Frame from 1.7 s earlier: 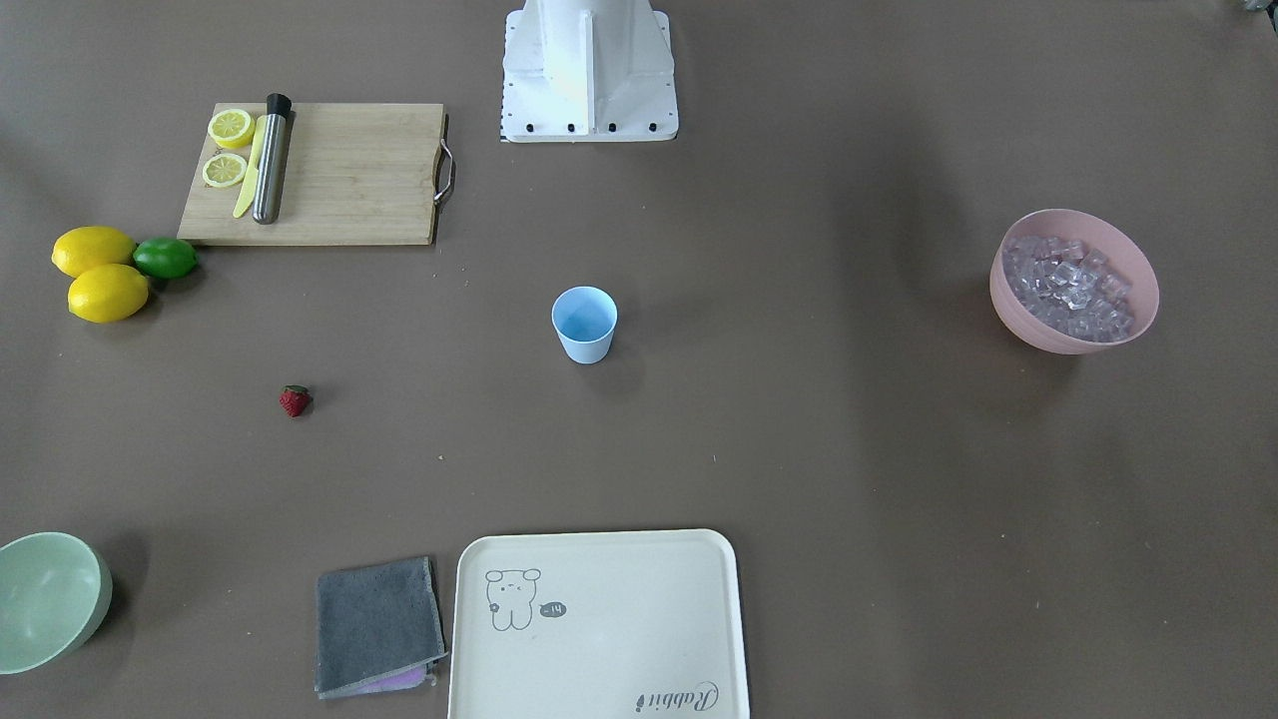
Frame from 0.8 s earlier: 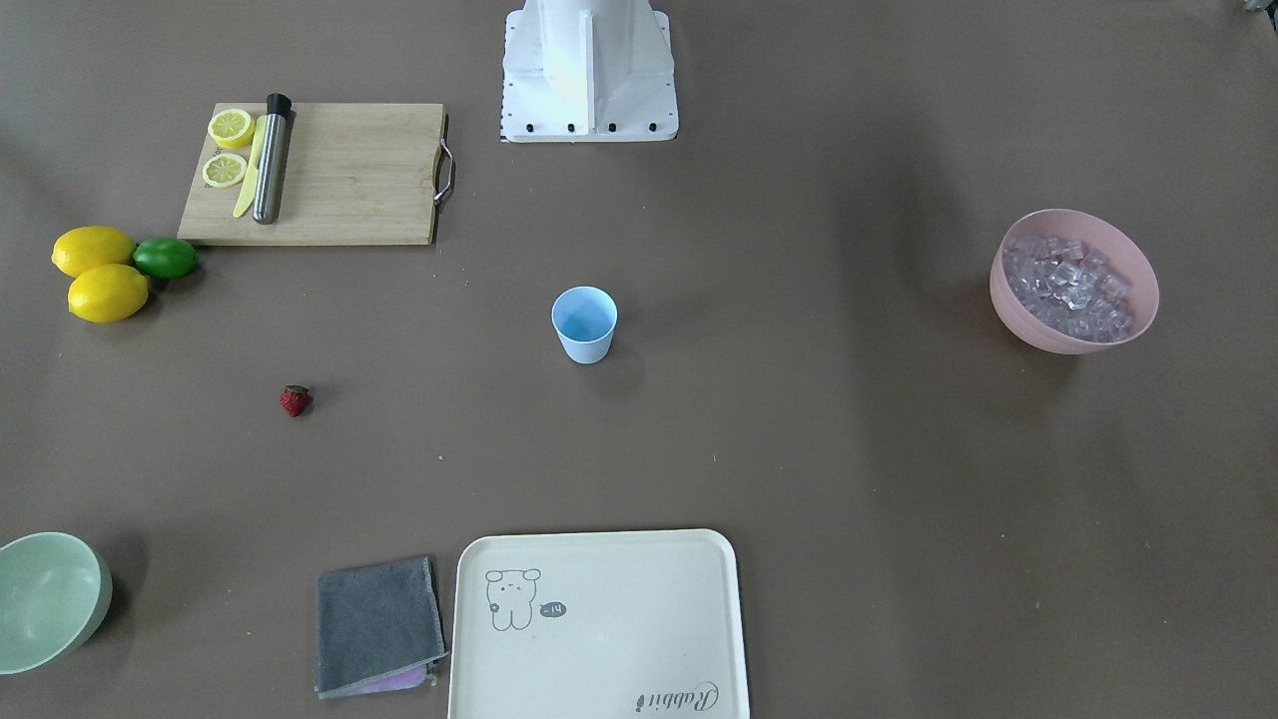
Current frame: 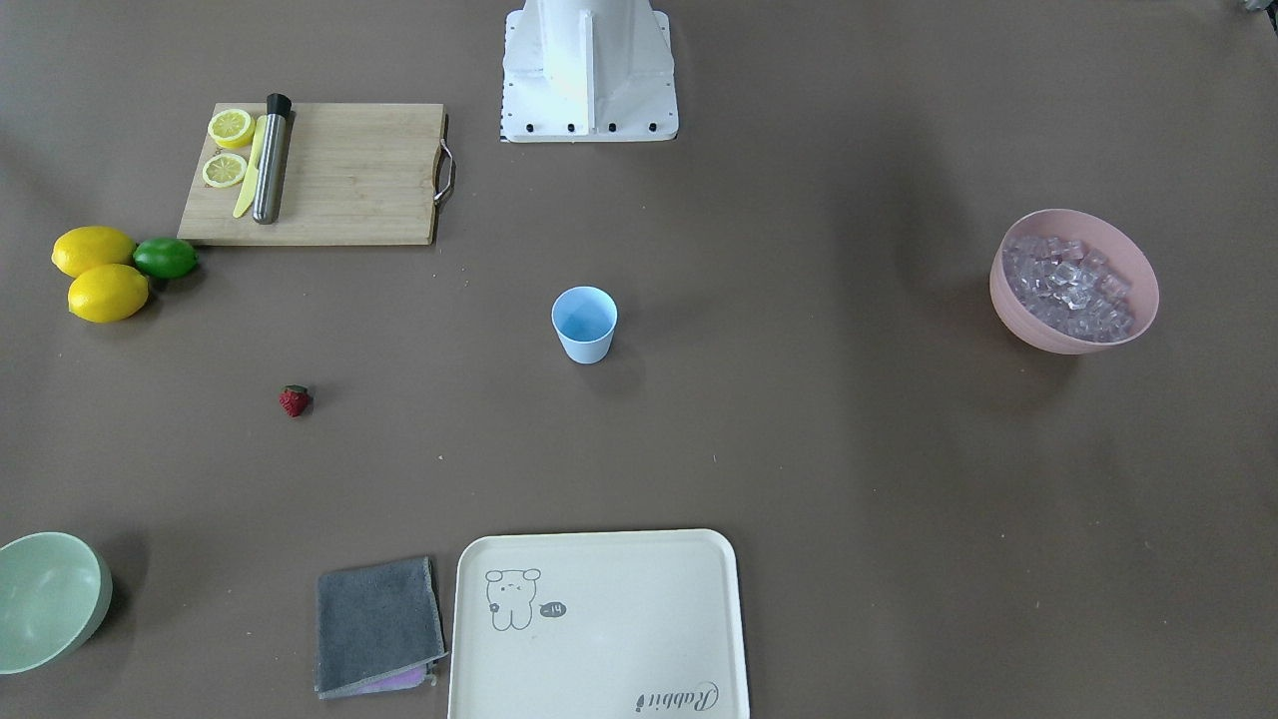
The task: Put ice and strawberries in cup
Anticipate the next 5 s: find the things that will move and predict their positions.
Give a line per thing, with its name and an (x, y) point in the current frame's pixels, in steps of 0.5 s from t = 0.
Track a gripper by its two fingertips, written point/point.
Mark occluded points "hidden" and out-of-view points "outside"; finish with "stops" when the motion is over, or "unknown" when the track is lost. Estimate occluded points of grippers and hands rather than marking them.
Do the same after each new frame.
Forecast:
robot's left gripper: outside outside outside outside outside outside/(1223, 248) (1197, 292)/(1120, 273) (1132, 288)/(1060, 265) (1075, 281)/(1010, 252) (1087, 285)/(1023, 249) (1123, 293)/(1058, 258)

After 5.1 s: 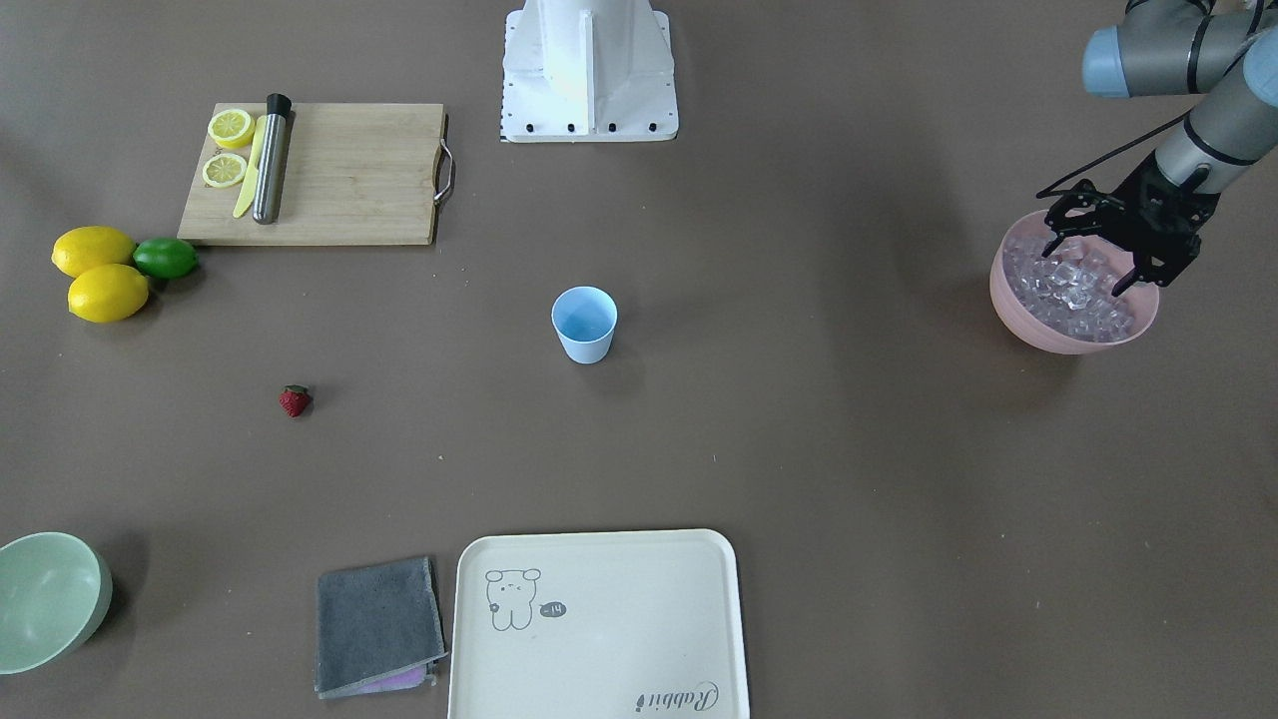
clear ice cube: (1062, 292) (1062, 292) (1062, 292) (1062, 292) (1062, 292) (1062, 292) (1062, 292) (1060, 292) (1059, 290) (1009, 288) (946, 286)
robot's left gripper: (1124, 293)/(1059, 258) (1119, 299)/(1056, 264) (1119, 304)/(1056, 270) (1117, 303)/(1054, 268) (1109, 300)/(1048, 266) (1100, 299)/(1046, 267) (1085, 296)/(1052, 277) (1071, 293)/(1056, 284) (1069, 287)/(1054, 278) (1077, 273)/(1061, 264) (993, 286)/(975, 275)

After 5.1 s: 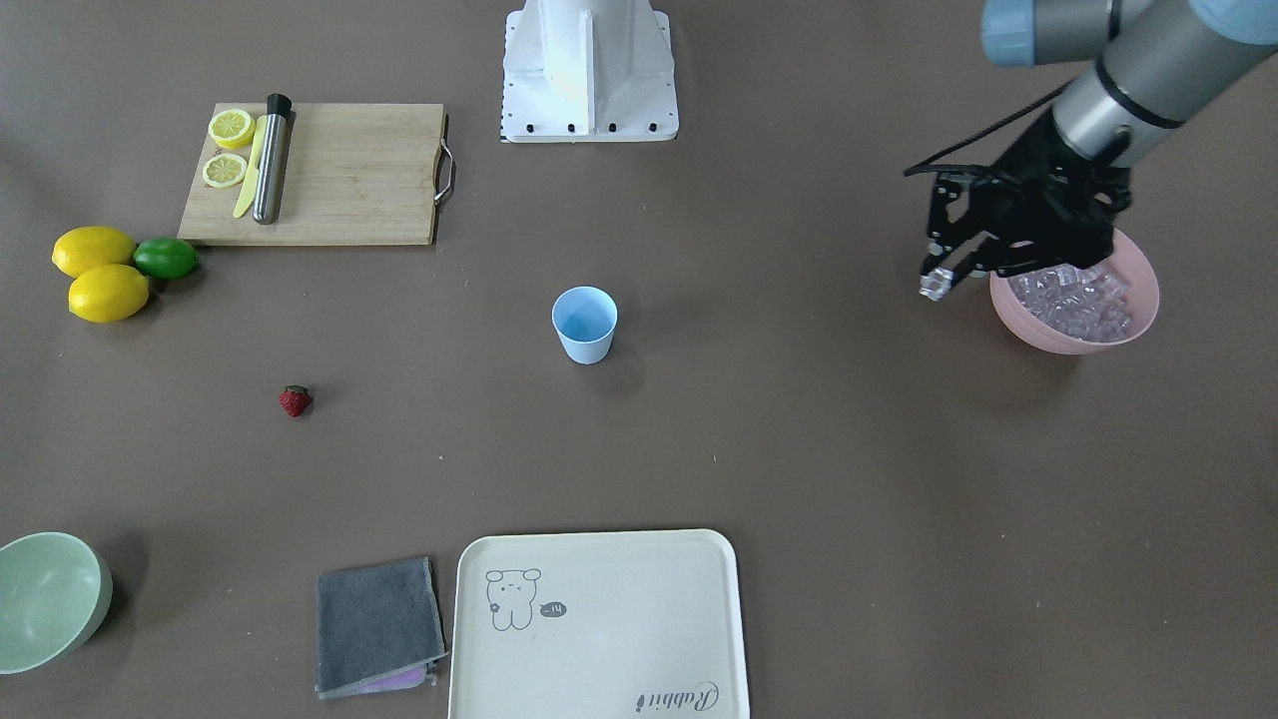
clear ice cube: (934, 286) (764, 269) (639, 263) (620, 279) (601, 295) (589, 310) (586, 324) stops
robot's left gripper: (948, 281)/(930, 271) (717, 239)/(699, 229) (644, 264)/(627, 255) (618, 292)/(601, 285) (605, 304)/(588, 296) (600, 300)/(581, 293) (636, 305)/(564, 277) (810, 306)/(732, 276) (1065, 294)/(984, 258) (1159, 288)/(1085, 254) (1158, 296)/(1089, 263)

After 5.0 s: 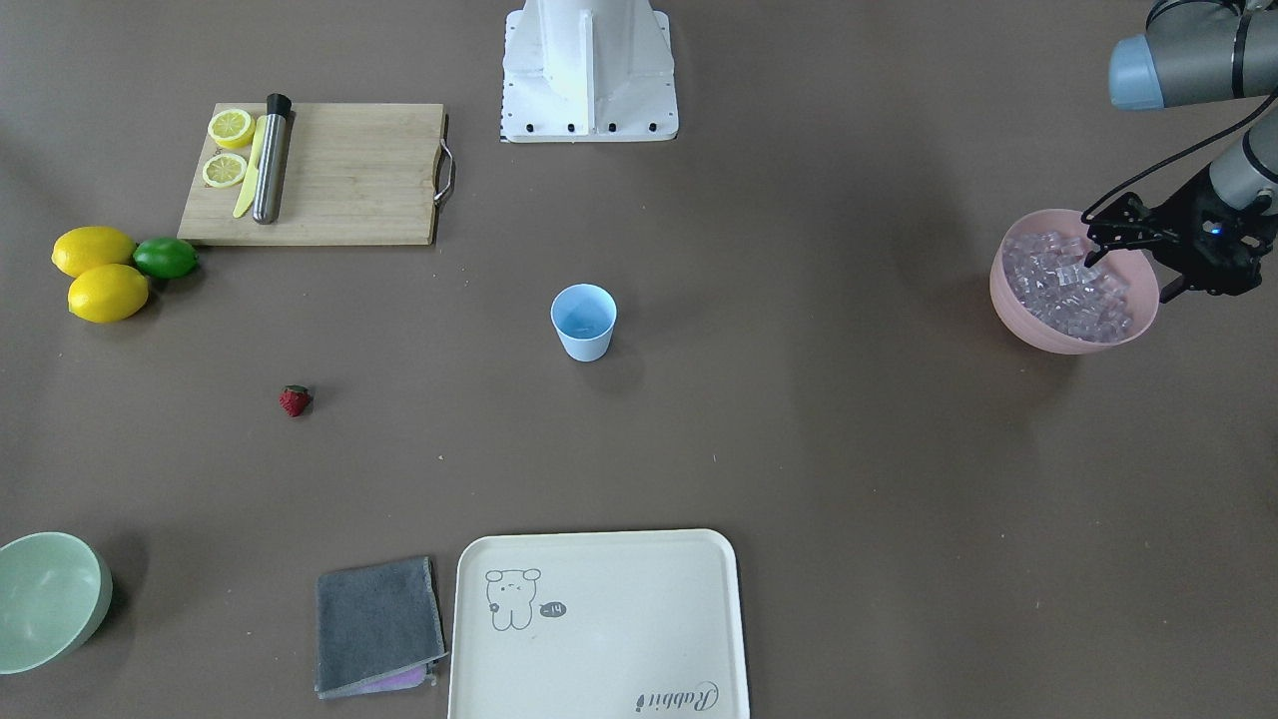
clear ice cube: (1070, 278) (1070, 278) (1070, 278) (1070, 278) (1070, 278) (1069, 276) (1062, 267) (1055, 258) (1058, 235) (851, 213) (717, 222)
robot's left gripper: (1159, 296)/(1090, 263) (1142, 289)/(1076, 257) (1117, 286)/(1061, 255) (1104, 292)/(1056, 263) (1094, 289)/(1054, 266) (1080, 284)/(1059, 271) (1072, 281)/(1052, 269) (1060, 266)/(1042, 253) (1079, 241)/(1055, 226) (882, 213)/(856, 197) (670, 240)/(647, 226)

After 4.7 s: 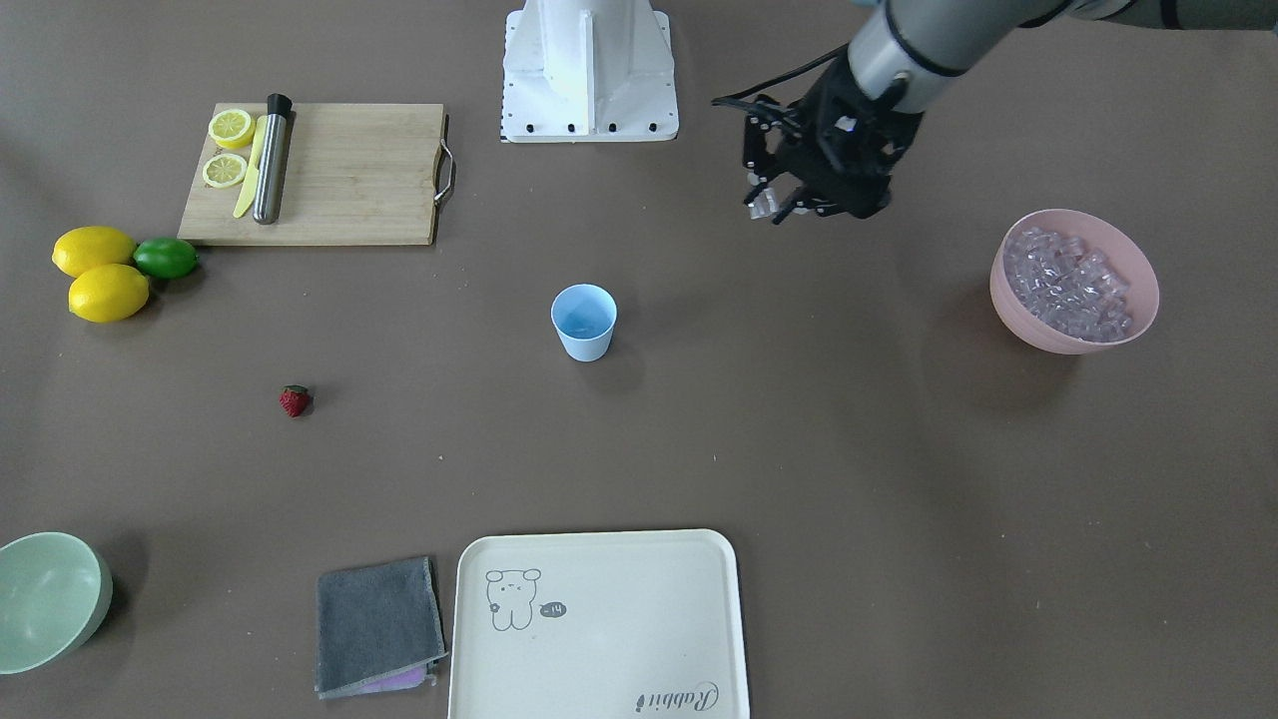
clear ice cube: (763, 206) (694, 231) (625, 256) (584, 270) (587, 283) (589, 297) (588, 309) (587, 321) stops
robot's left gripper: (776, 216)/(752, 201) (642, 259)/(619, 245) (605, 285)/(583, 273) (594, 282)/(572, 270) (599, 300)/(577, 288) (605, 302)/(564, 284) (731, 297)/(656, 264) (1069, 314)/(987, 275) (1206, 304)/(1129, 259) (1198, 314)/(1123, 272) (1139, 310)/(1072, 272)

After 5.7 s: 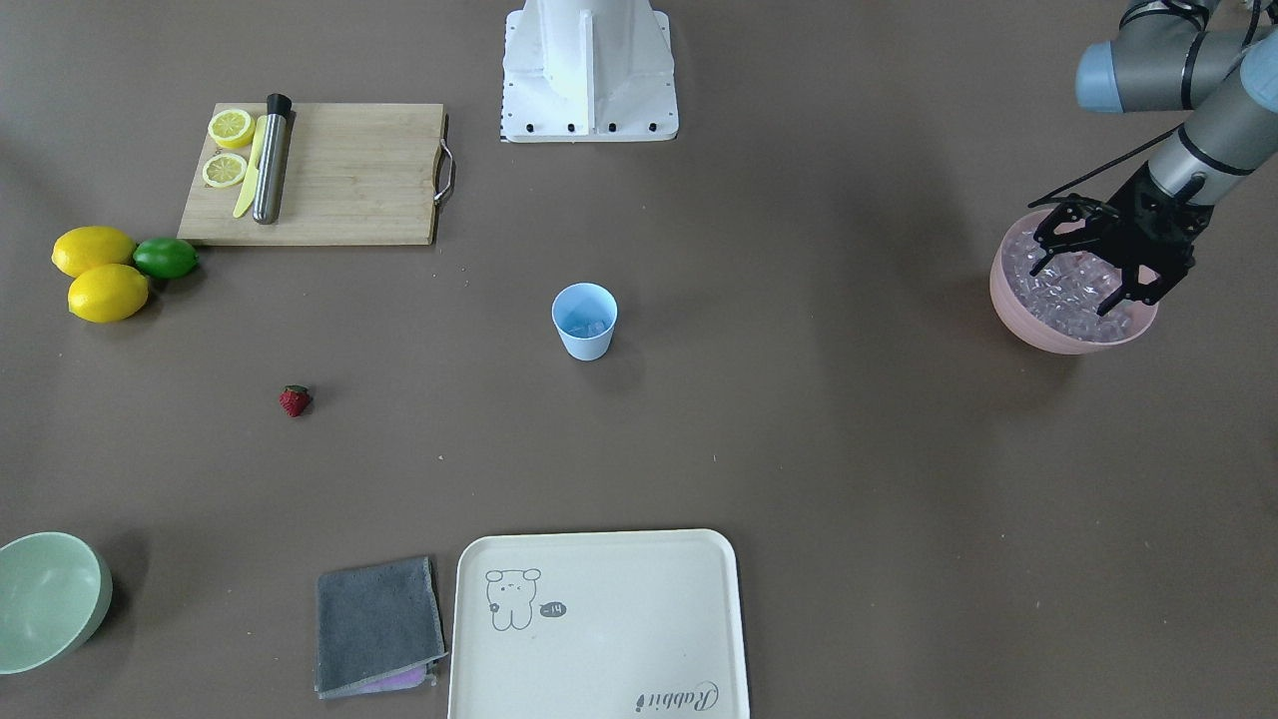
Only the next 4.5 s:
clear ice cube: (1046, 310) (1046, 310) (1046, 310) (1043, 312) (1041, 313) (1051, 307) (1061, 301) (1078, 285) (1023, 270) (875, 270)
robot's left gripper: (1090, 310)/(1029, 274) (1082, 313)/(1023, 279) (1075, 322)/(1016, 287) (1077, 326)/(1018, 292) (1056, 323)/(1022, 303) (1047, 317)/(1031, 308) (1054, 308)/(1038, 298) (1101, 284)/(1085, 273) (1077, 263)/(1060, 251) (818, 265)/(801, 253)

